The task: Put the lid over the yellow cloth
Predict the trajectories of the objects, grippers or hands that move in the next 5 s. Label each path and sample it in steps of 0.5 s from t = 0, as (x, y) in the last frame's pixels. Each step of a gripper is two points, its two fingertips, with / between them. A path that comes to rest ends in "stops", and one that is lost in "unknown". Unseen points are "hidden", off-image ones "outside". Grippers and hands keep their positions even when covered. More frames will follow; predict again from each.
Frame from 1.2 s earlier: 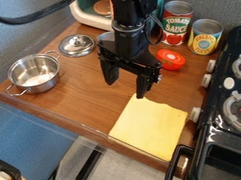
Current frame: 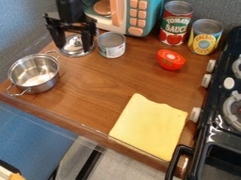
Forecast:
silver pot lid: (77, 45) (77, 45) (77, 45) (76, 46) (73, 47) (80, 39) (101, 46) (135, 87) (167, 128) (162, 124) (148, 121)
black robot gripper: (60, 48)/(86, 51) (66, 38)/(90, 41) (68, 35)/(91, 38) (68, 39)/(85, 41) (69, 44)/(77, 45) (75, 35)/(84, 37) (95, 44)/(106, 48) (127, 85)/(139, 90) (160, 126)/(171, 130) (153, 122)/(165, 126) (141, 118)/(152, 122)

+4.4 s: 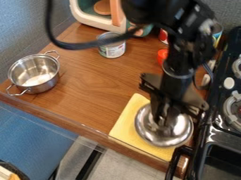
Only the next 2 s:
silver pot lid: (164, 125) (151, 121) (142, 121) (140, 125) (140, 125)
black robot gripper: (156, 123)/(168, 127) (143, 119)/(155, 123) (135, 118)/(147, 122) (133, 121)/(147, 126) (123, 100)/(153, 113)

